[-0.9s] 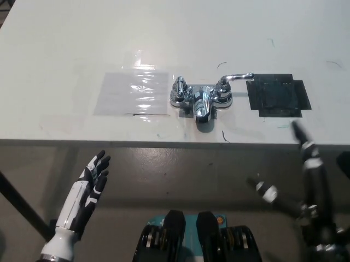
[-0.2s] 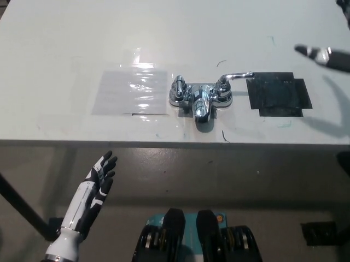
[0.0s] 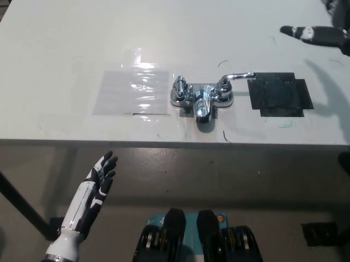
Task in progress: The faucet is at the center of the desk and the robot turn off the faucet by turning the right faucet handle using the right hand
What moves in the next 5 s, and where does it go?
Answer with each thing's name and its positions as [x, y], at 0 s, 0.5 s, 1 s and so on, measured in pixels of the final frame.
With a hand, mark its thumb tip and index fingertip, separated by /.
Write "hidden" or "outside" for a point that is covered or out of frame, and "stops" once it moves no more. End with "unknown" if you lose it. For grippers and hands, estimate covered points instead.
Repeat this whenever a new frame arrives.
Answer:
chrome faucet lever handle: [236, 79] [236, 79] [236, 79] [236, 79] [236, 79] [236, 79] [233, 79] [226, 80] [220, 80] [217, 82] [214, 83]
left robot hand: [111, 179]/[112, 151] [112, 179]/[112, 151] [113, 180]/[112, 152] [119, 180]/[113, 151] [124, 181]/[115, 151] [126, 178]/[117, 148] [127, 178]/[116, 148] [126, 177]/[116, 147] stops
right robot hand: [281, 29]/[312, 0] [249, 47]/[262, 1] [229, 75]/[238, 29] [226, 86]/[233, 42] [220, 99]/[231, 57] [221, 91]/[229, 52] [218, 89]/[225, 51] [210, 95]/[217, 55] [204, 101]/[210, 57] [197, 105]/[206, 58] [181, 94]/[211, 52]

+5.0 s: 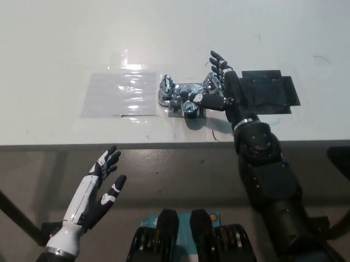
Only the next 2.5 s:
chrome faucet lever handle: [214, 83] [216, 85] [221, 85] [224, 85] stops
left robot hand: [124, 176]/[115, 146] [125, 175]/[115, 145] [124, 174]/[114, 143] [123, 174]/[113, 143] [121, 170]/[114, 139] [119, 168]/[113, 138]
right robot hand: [181, 94]/[211, 52] [178, 85]/[224, 54] [205, 47]/[263, 20] [258, 13]/[329, 0] [282, 95]/[349, 60] [257, 171]/[309, 122]

